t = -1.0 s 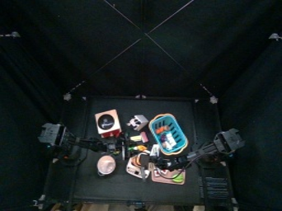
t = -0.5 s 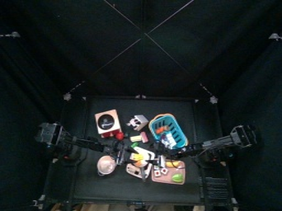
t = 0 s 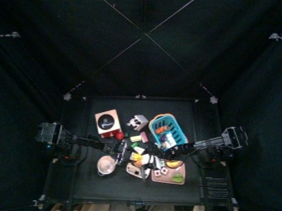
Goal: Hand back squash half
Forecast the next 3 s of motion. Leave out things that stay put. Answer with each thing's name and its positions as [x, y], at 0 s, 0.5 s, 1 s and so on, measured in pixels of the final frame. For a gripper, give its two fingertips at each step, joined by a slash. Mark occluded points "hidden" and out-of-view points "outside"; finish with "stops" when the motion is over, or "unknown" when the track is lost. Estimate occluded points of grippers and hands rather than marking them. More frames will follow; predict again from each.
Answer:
right gripper: [141, 166]/[139, 146] [139, 162]/[138, 146] [137, 162]/[138, 147] [137, 161]/[137, 149] stops

